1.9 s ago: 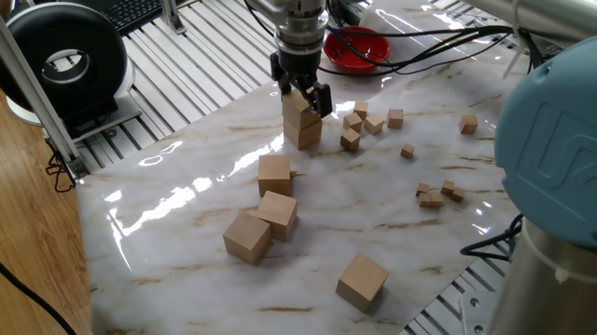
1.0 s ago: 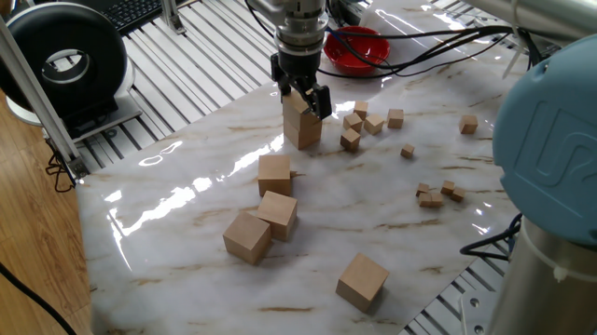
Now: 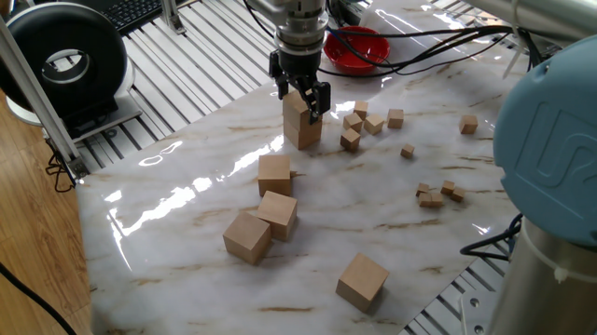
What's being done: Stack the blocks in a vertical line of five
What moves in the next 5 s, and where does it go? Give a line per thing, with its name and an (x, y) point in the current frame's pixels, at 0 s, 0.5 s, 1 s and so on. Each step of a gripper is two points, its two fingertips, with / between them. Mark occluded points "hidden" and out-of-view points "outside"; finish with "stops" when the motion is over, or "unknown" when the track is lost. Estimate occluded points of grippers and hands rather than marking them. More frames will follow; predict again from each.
gripper: (311, 122)/(283, 100) (310, 121)/(282, 98) (305, 122)/(278, 98) (285, 138)/(263, 111) (271, 153)/(248, 123) (259, 162)/(243, 130) (258, 166)/(249, 134) (263, 171)/(257, 139) (267, 176)/(262, 144) (272, 179)/(266, 148) (274, 182)/(268, 151)

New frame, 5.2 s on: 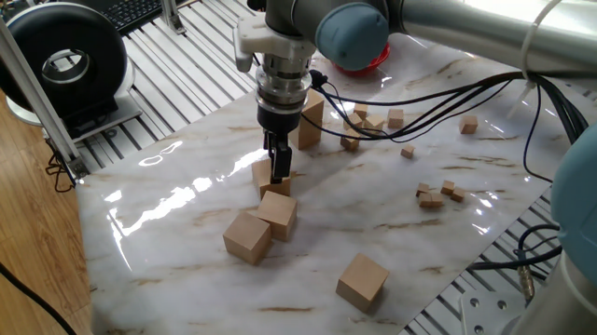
large wooden cube: (271, 179) (271, 179) (271, 179) (271, 179) (270, 179) (270, 180) (271, 173) (276, 157) (283, 136) (298, 115) (320, 122)
gripper: (275, 182)/(269, 151) (278, 182)/(271, 151) (282, 187)/(273, 157) (283, 195)/(274, 164) (279, 196)/(272, 170) (275, 193)/(271, 172) (275, 187)/(271, 166) (282, 169)/(277, 148) (289, 145)/(280, 125) (311, 122)/(299, 104) (335, 107)/(316, 87)

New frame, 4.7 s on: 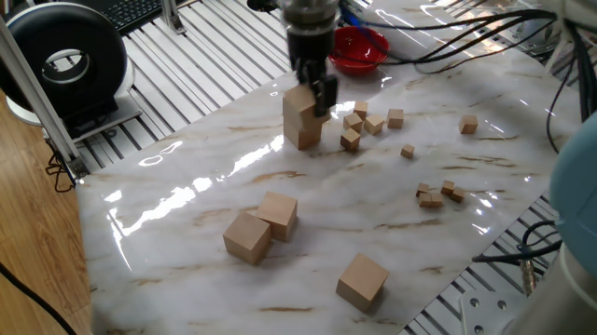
large wooden cube: (307, 108) (329, 131) (338, 140) stops
gripper: (318, 117)/(304, 99) (336, 108)/(317, 86) (341, 107)/(325, 87) (342, 106)/(324, 85) (340, 105)/(320, 82) (343, 97)/(320, 75) (342, 104)/(319, 81) (343, 112)/(318, 88) (341, 124)/(317, 97) (342, 130)/(319, 104) (345, 141)/(324, 114)

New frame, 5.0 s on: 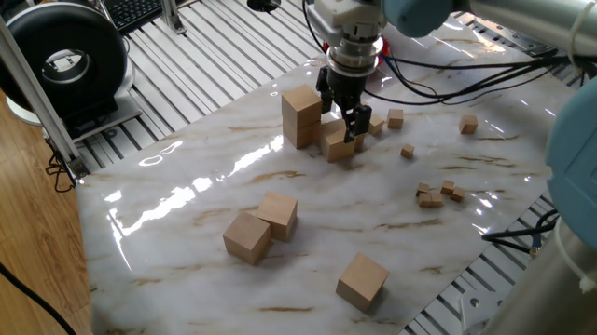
large wooden cube: (338, 140) (338, 140) (336, 138) (338, 135) (342, 131) (346, 127) (351, 120) (354, 113) (345, 99) (325, 89) (312, 86)
gripper: (345, 141)/(325, 114) (347, 144)/(327, 118) (341, 143)/(329, 127) (343, 139)/(334, 127) (345, 135)/(337, 123) (349, 131)/(341, 118) (354, 125)/(346, 112) (358, 117)/(350, 104) (351, 103)/(343, 90) (331, 91)/(323, 80) (316, 88)/(307, 77)

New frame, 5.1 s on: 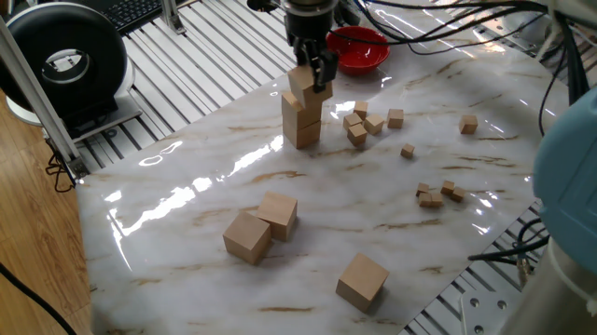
large wooden cube: (310, 86) (304, 87) (305, 87) (305, 87) (307, 83) (302, 81) (292, 81) (288, 83) (294, 84) (301, 83) (305, 82)
gripper: (315, 88)/(306, 77) (309, 90)/(299, 77) (308, 91)/(298, 78) (309, 90)/(301, 77) (312, 86)/(303, 73) (307, 83)/(297, 71) (298, 82)/(286, 70) (292, 86)/(281, 75) (299, 88)/(288, 76) (308, 85)/(296, 73) (310, 85)/(299, 73)

